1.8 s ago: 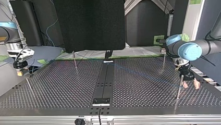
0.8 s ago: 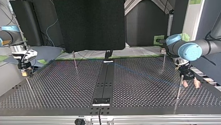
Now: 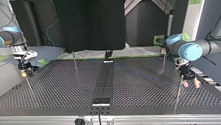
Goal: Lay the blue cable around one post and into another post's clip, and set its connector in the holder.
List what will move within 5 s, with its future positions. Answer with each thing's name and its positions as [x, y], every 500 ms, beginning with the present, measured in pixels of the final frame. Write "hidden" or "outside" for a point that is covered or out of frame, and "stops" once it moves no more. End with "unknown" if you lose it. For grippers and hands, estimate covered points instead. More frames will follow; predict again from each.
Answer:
robot's left gripper: [190, 83] [190, 83] [190, 83] [191, 83] [191, 83] [191, 83] [191, 83] [192, 83] [191, 82] [187, 80] [183, 78]

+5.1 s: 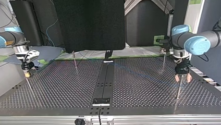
robot's left gripper: [182, 77] [184, 74] [192, 68] [205, 72] [213, 74] [217, 79] [209, 76] [202, 77] [200, 78] stops

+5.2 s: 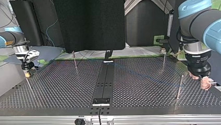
robot's left gripper: [199, 78] [199, 77] [199, 77] [199, 77] [199, 77] [199, 77] [192, 75] [162, 69] [146, 58] [137, 46] [131, 34]

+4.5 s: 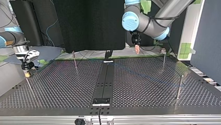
robot's left gripper: [137, 46] [131, 34] [124, 25] [129, 23] [129, 21] [124, 24] [122, 27] [123, 32] [124, 36] [127, 39] [130, 37]

